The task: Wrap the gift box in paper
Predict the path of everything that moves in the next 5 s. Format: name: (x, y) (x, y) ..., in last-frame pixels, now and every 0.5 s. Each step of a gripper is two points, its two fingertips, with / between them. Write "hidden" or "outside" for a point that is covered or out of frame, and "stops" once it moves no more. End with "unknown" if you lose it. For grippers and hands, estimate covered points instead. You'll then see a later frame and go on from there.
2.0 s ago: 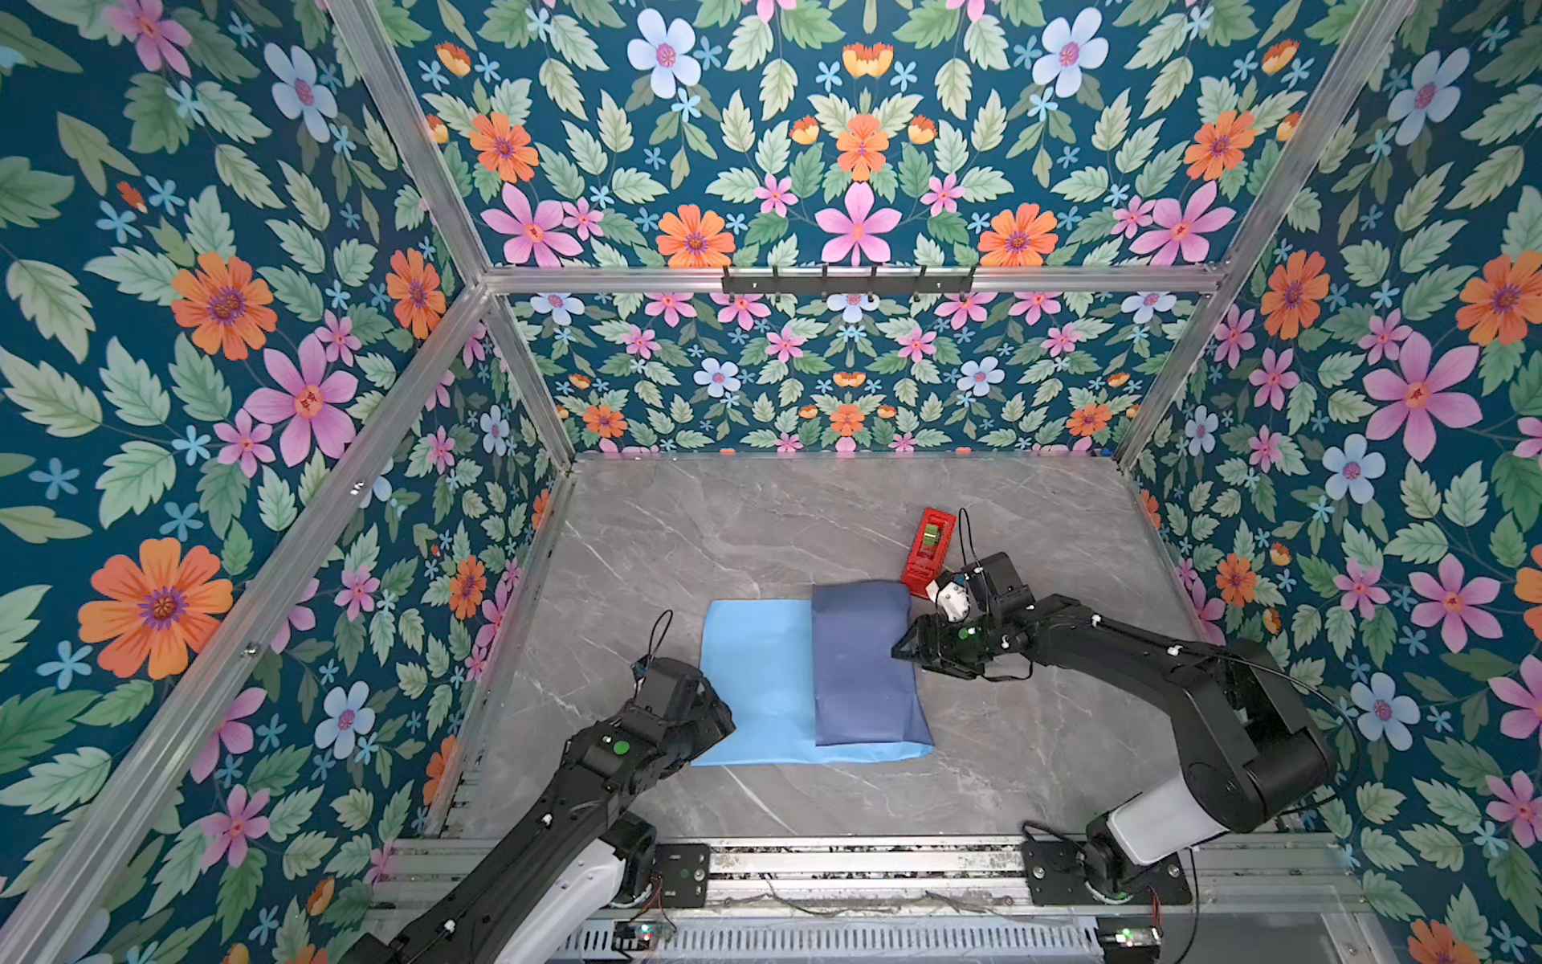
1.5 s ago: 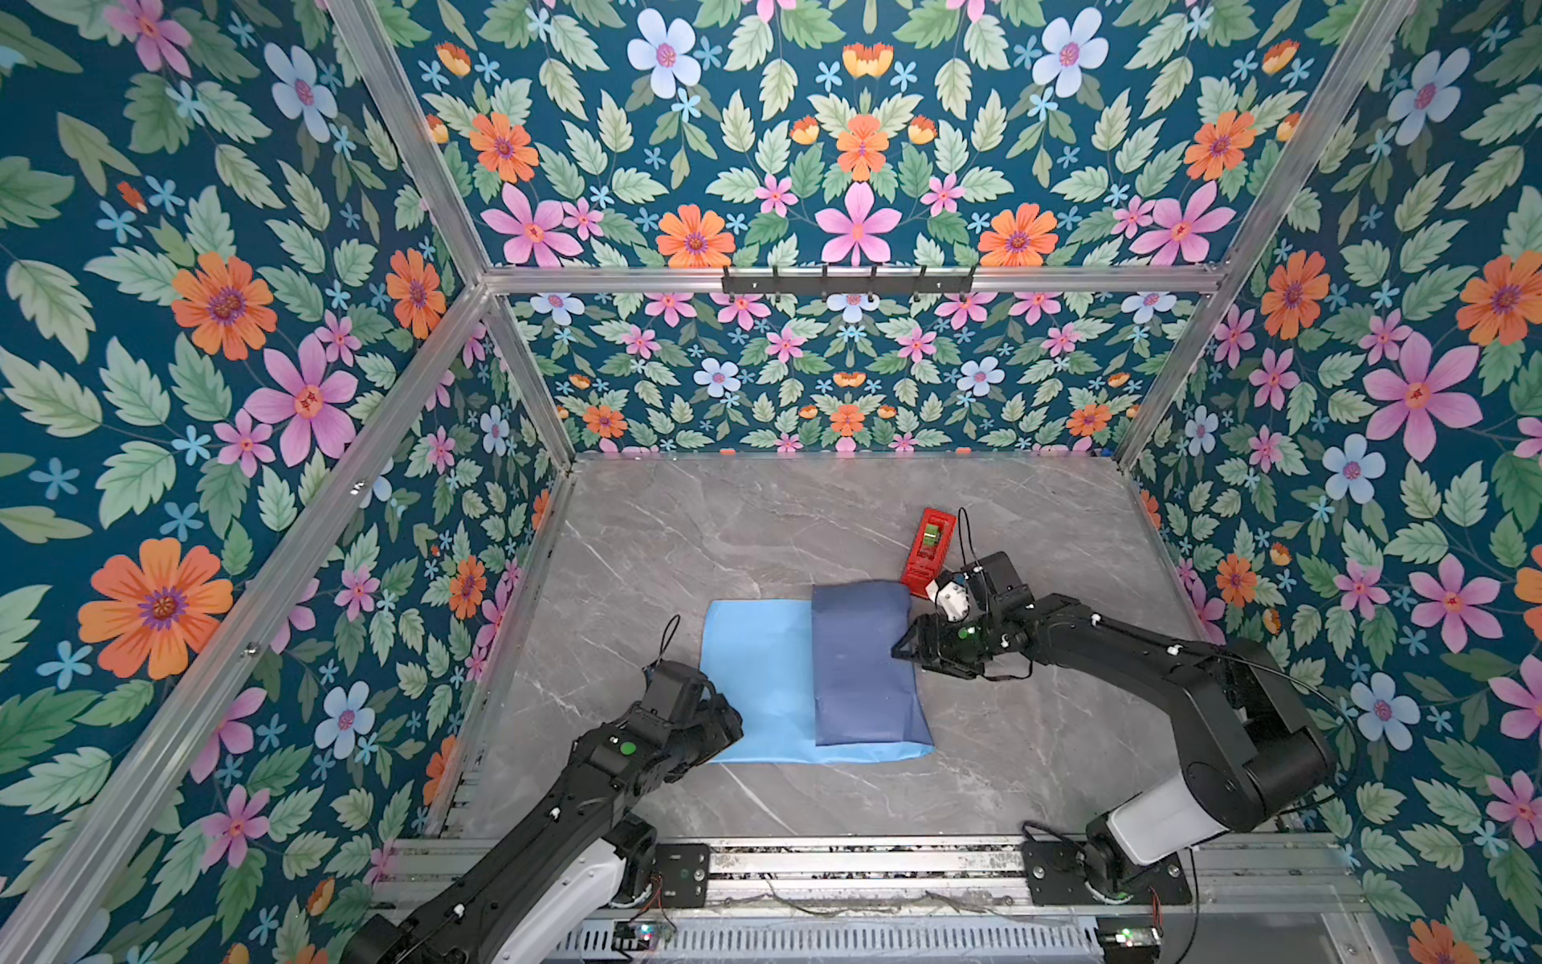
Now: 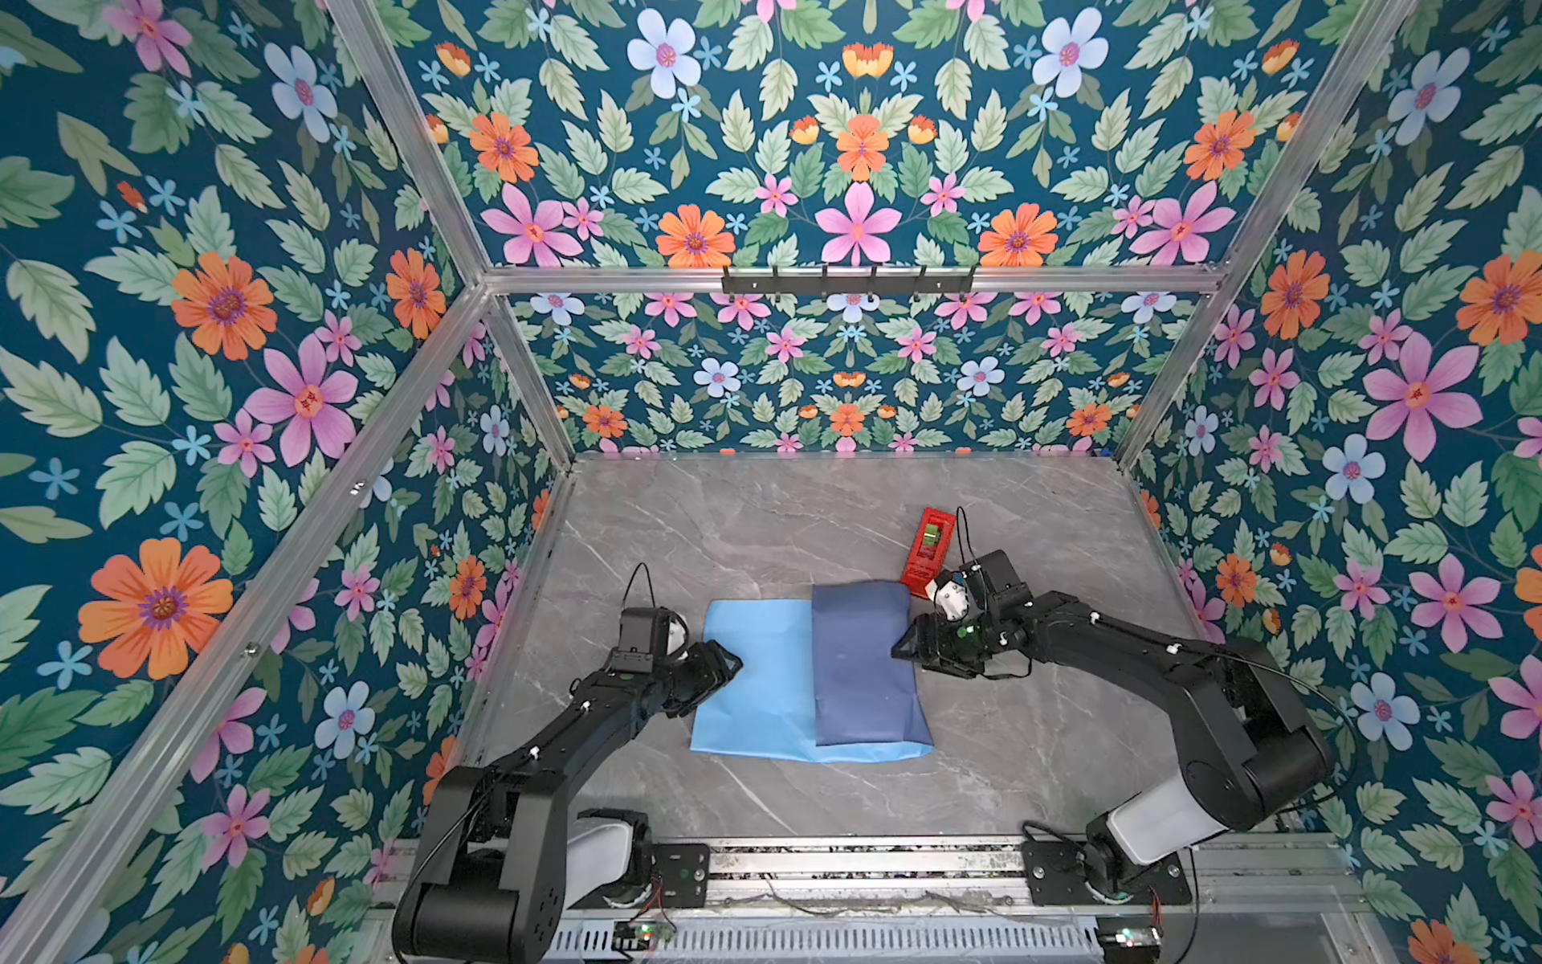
blue wrapping paper: (814, 675) (816, 673) (817, 674) (817, 675) (822, 675) (834, 675) (851, 672) (855, 670) stops
robot's left gripper: (714, 684)/(740, 663) (716, 654)/(725, 649) (723, 667)/(732, 662) (722, 678)/(737, 672) (734, 669)/(735, 669) (751, 663)/(752, 663) (789, 657)/(790, 657) (816, 659)/(816, 659) (829, 659)/(830, 659) (846, 657)/(847, 657) (857, 652)/(857, 652)

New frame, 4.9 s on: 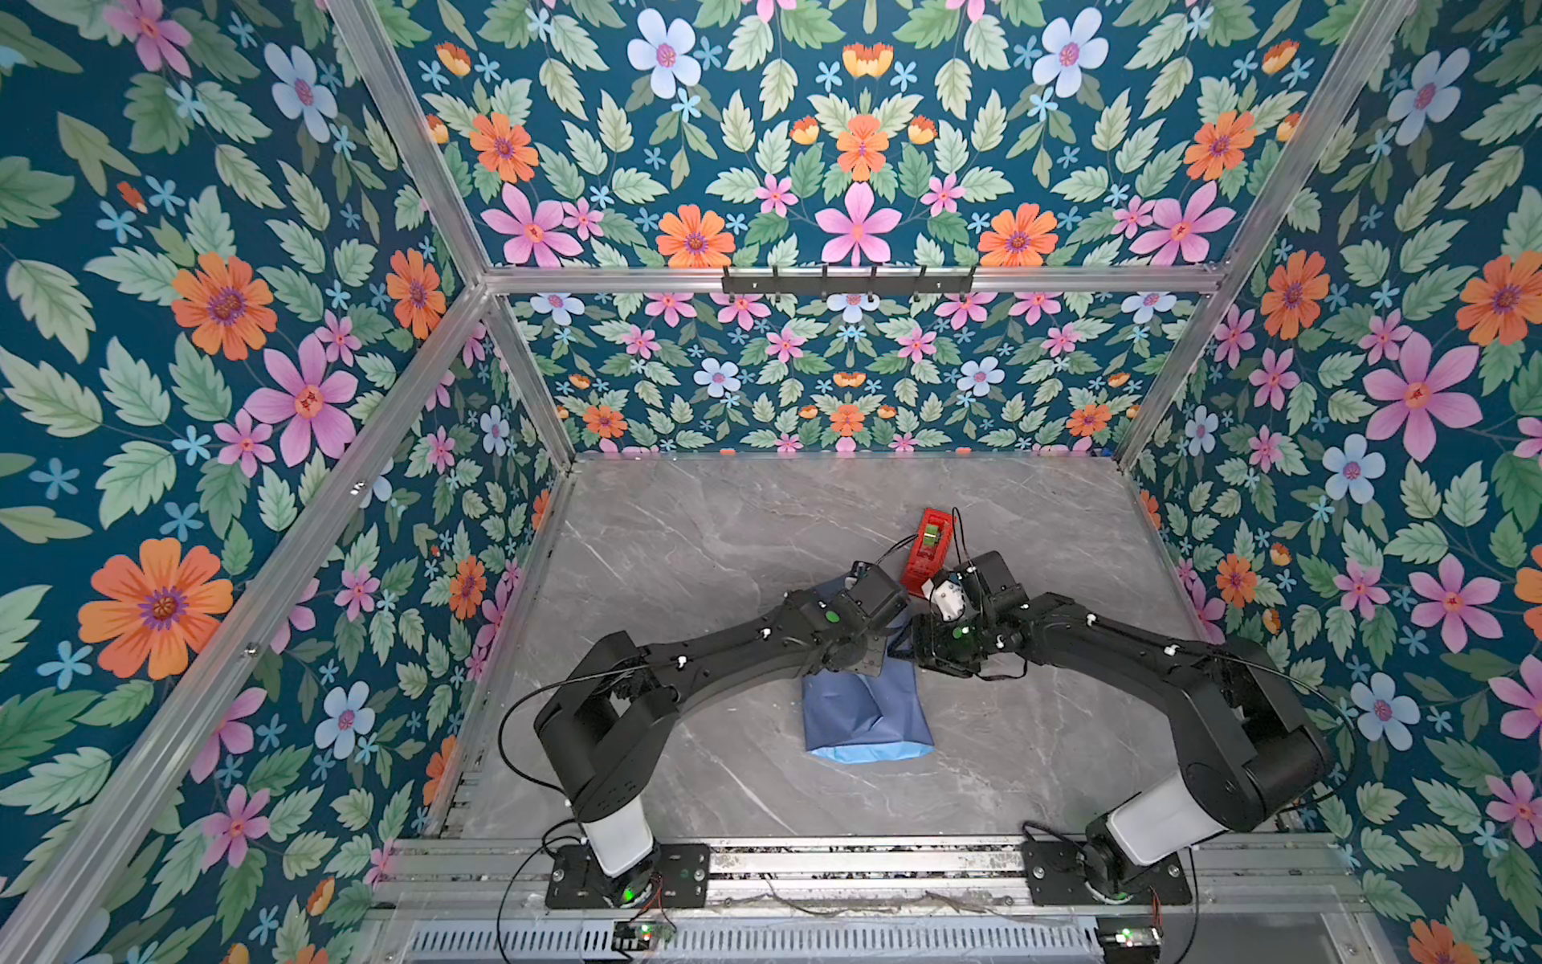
robot's left gripper: (857, 652)/(857, 652) (855, 654)/(855, 654) (855, 654)/(856, 654) (866, 649)/(867, 649) (880, 649)/(880, 649) stops

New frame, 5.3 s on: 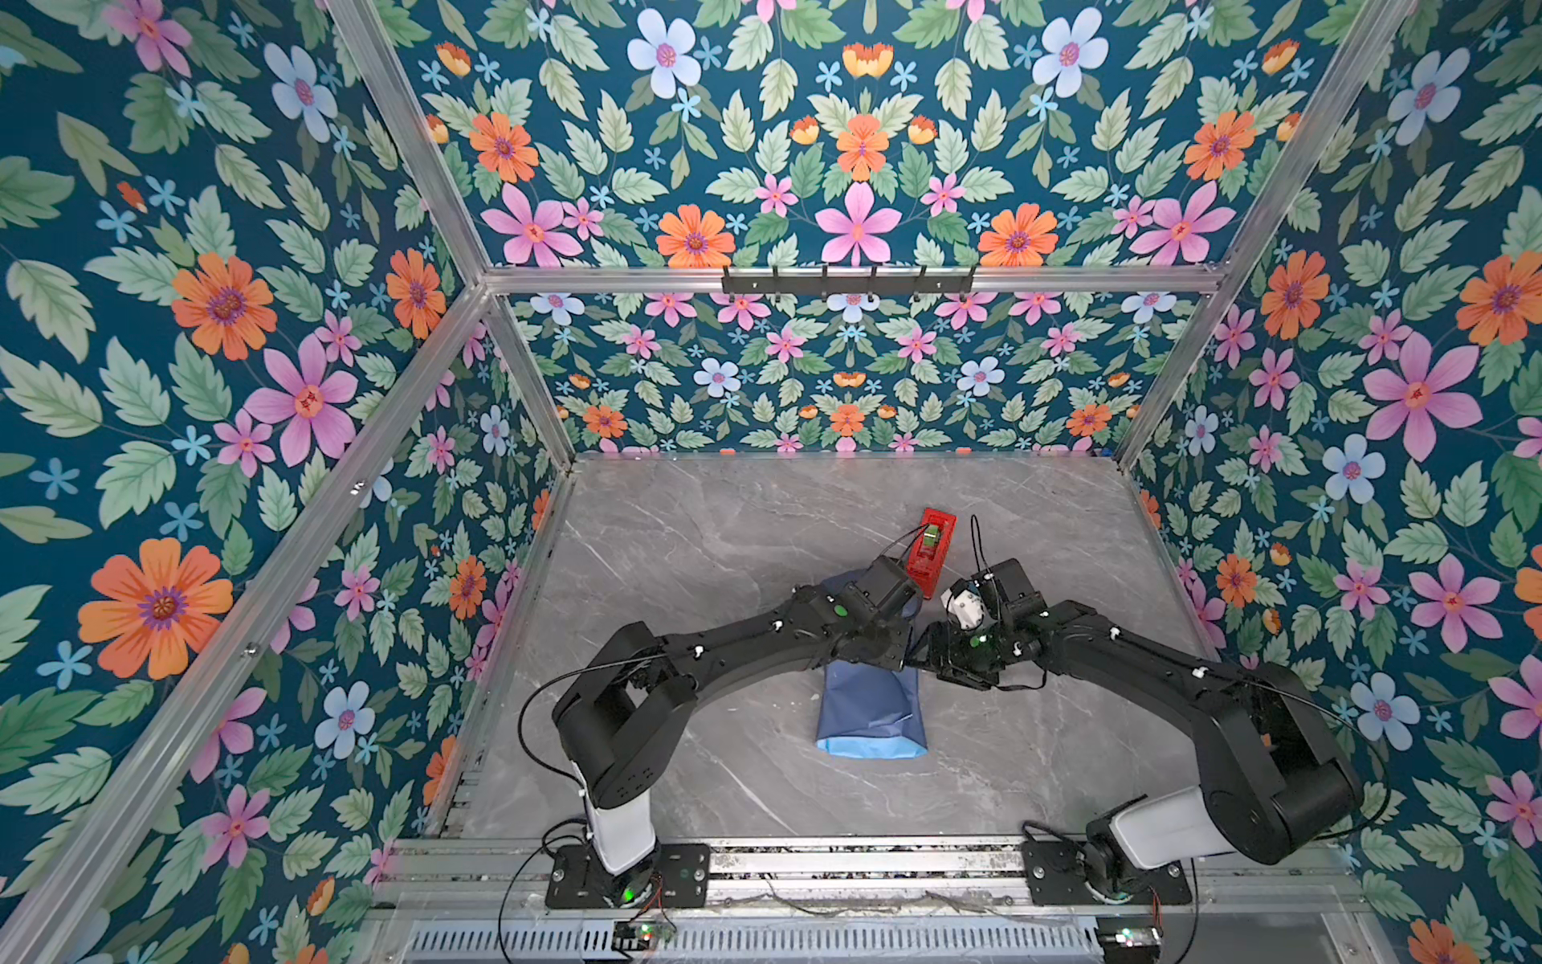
robot's left gripper: (886, 649)/(900, 652) (885, 648)/(911, 655) (883, 648)/(922, 657) (884, 647)/(924, 656) (884, 647)/(924, 656) (885, 646)/(925, 655) (874, 635)/(917, 645) (800, 632)/(845, 632) (810, 644)/(853, 645) stops
robot's right gripper: (907, 663)/(937, 676) (918, 665)/(950, 678) (938, 668)/(973, 682) (945, 658)/(978, 681) (913, 609)/(944, 638) (901, 627)/(931, 653) (903, 631)/(931, 653) (903, 631)/(930, 652) (906, 626)/(935, 648) (895, 653)/(934, 671) (903, 673)/(941, 690)

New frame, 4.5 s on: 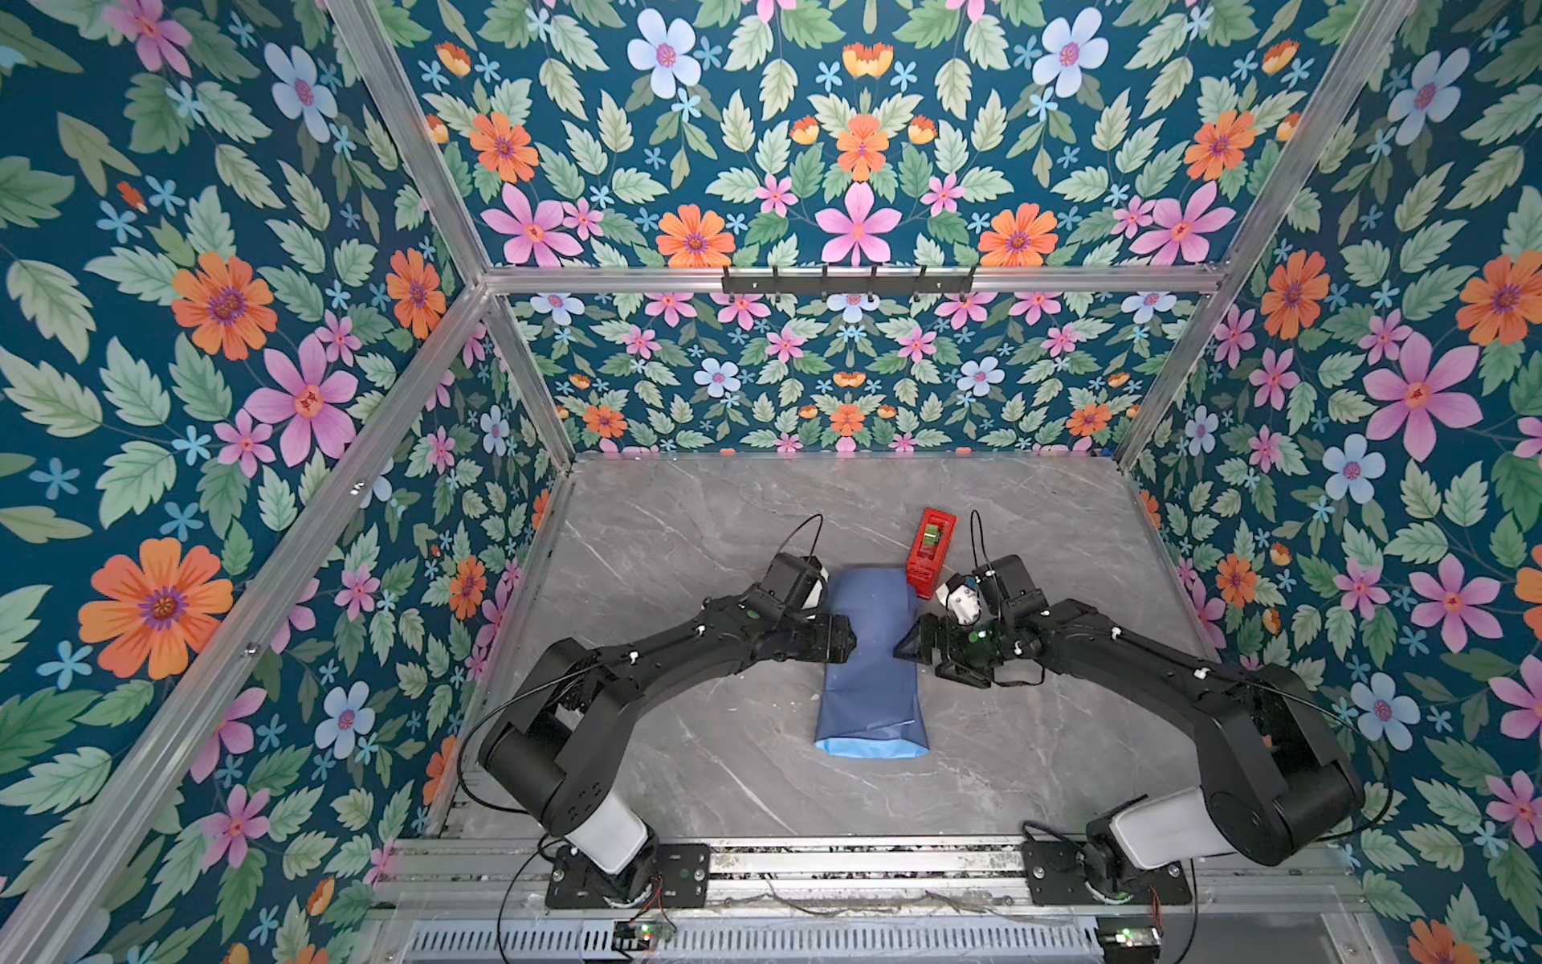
robot's right gripper: (895, 653)/(934, 671) (903, 673)/(941, 690) (902, 673)/(939, 689) (901, 663)/(939, 681) (898, 642)/(934, 661) (901, 661)/(934, 678) (901, 661)/(934, 677) (910, 635)/(945, 652) (924, 586)/(955, 603) (895, 640)/(926, 654) (871, 641)/(900, 653)

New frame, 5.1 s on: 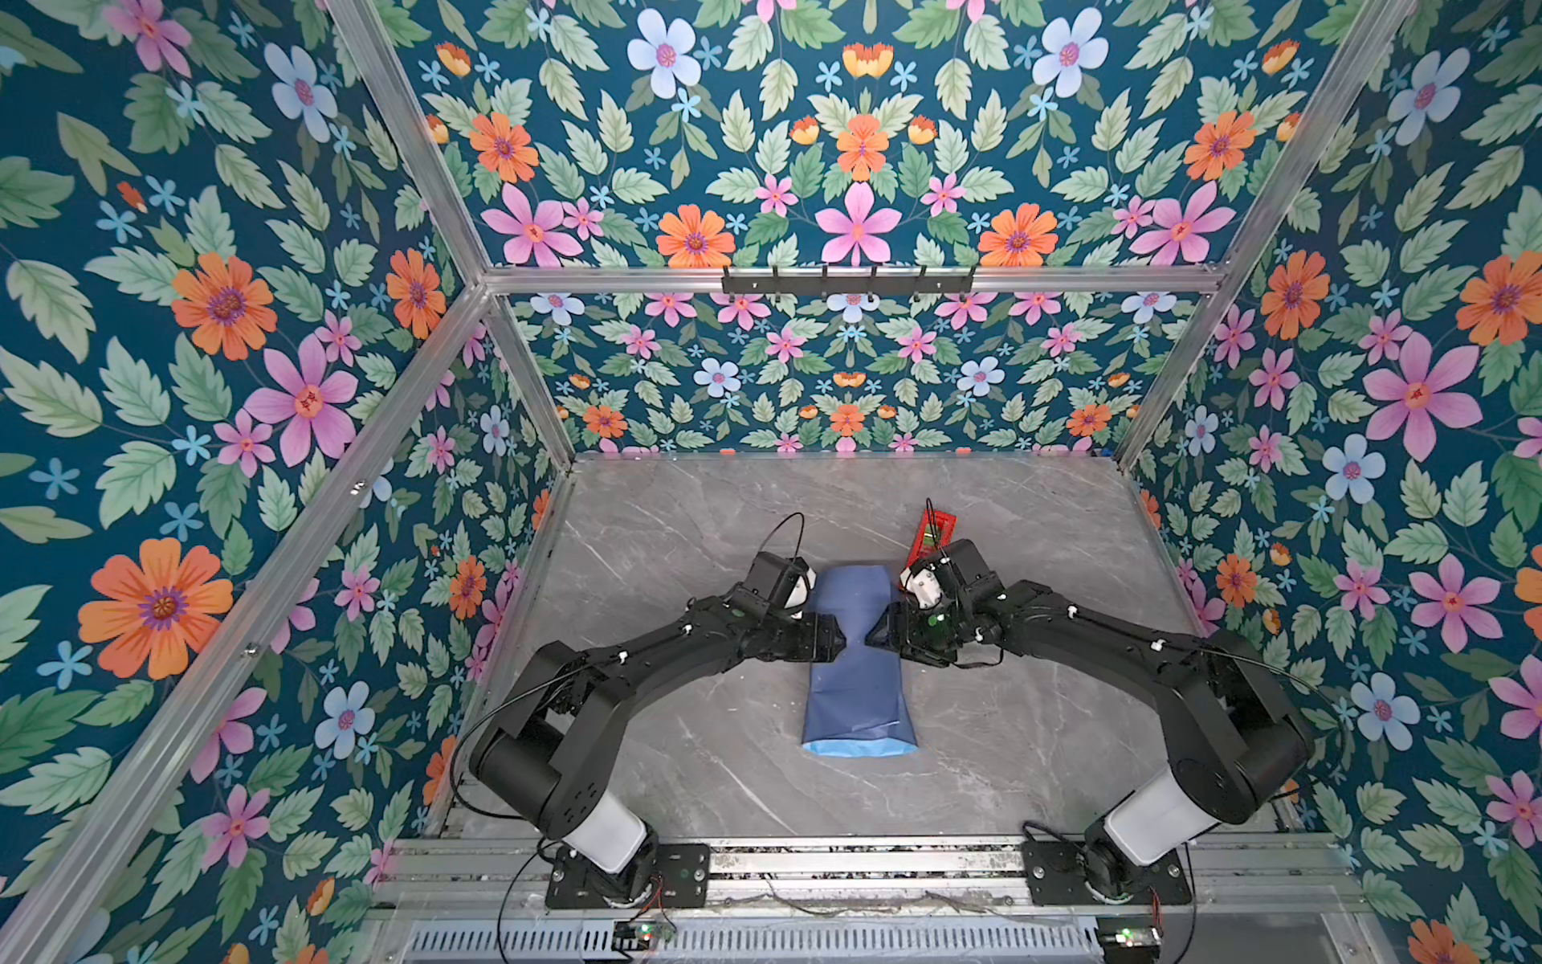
robot's right gripper: (866, 640)/(895, 652) (835, 630)/(864, 640) (900, 565)/(926, 581) (920, 541)/(940, 558) (913, 549)/(929, 565) (914, 552)/(922, 562) (916, 555)/(920, 560) (917, 558)/(918, 559) (917, 556)/(918, 556) (918, 545)/(918, 545) (909, 566)/(909, 567)

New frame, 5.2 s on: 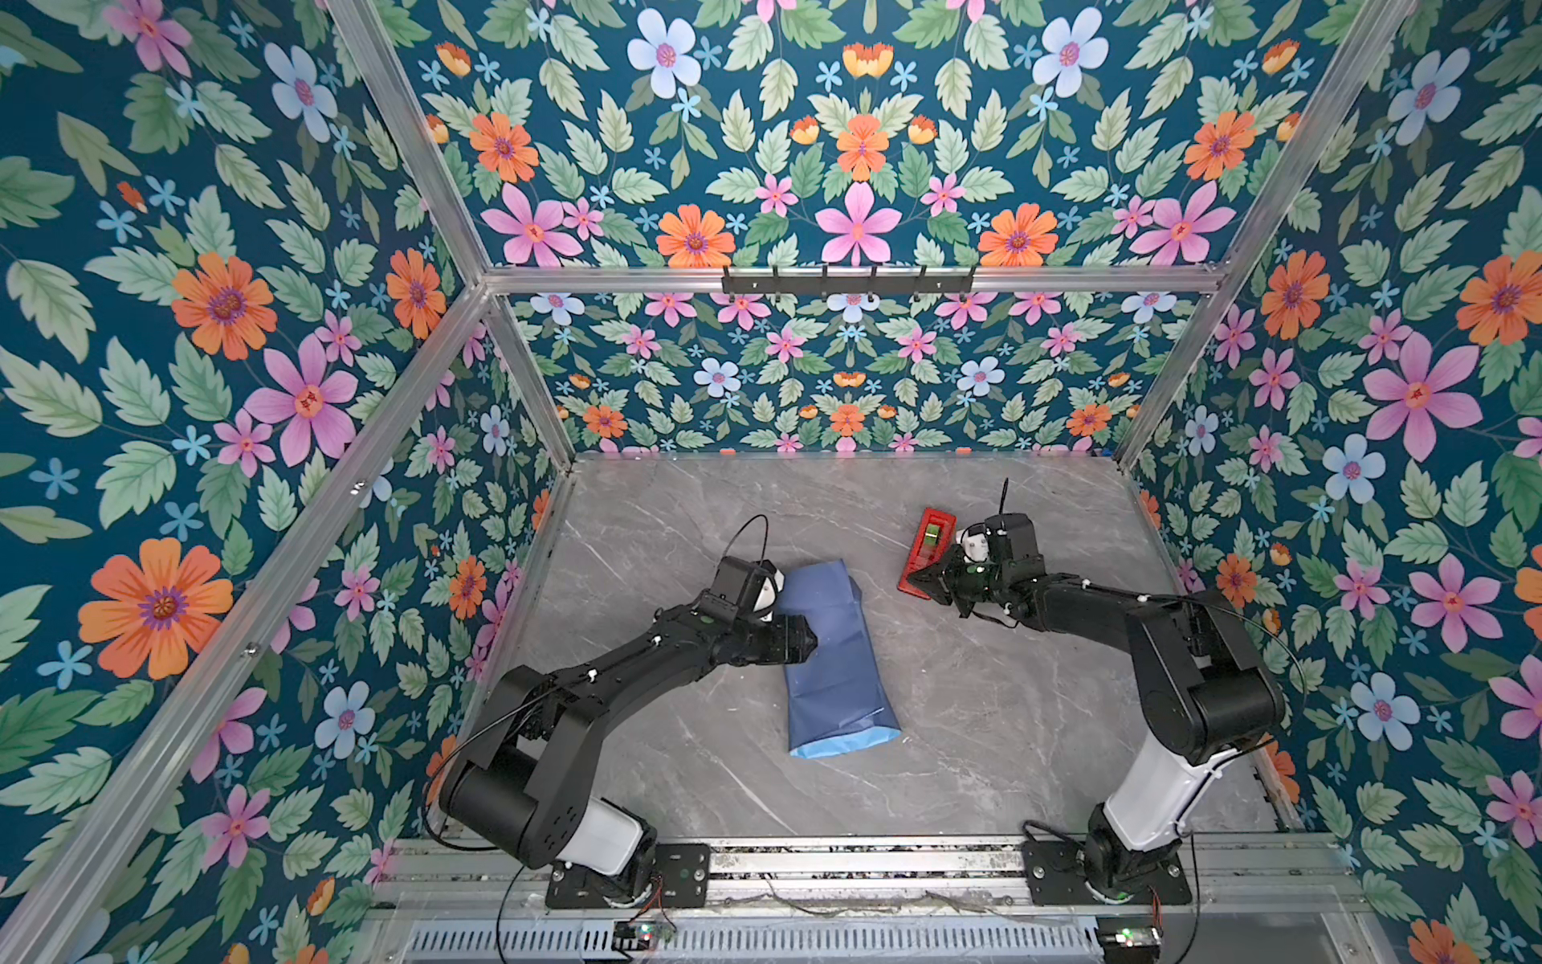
robot's right gripper: (909, 577)/(909, 577) (914, 585)/(914, 585) (926, 598)/(927, 598) (898, 595)/(898, 595) (850, 606)/(851, 606) (854, 615)/(854, 615) (857, 619)/(858, 619) (860, 624)/(860, 624) (856, 625)/(865, 623) (858, 632)/(873, 630) (850, 631)/(887, 625)

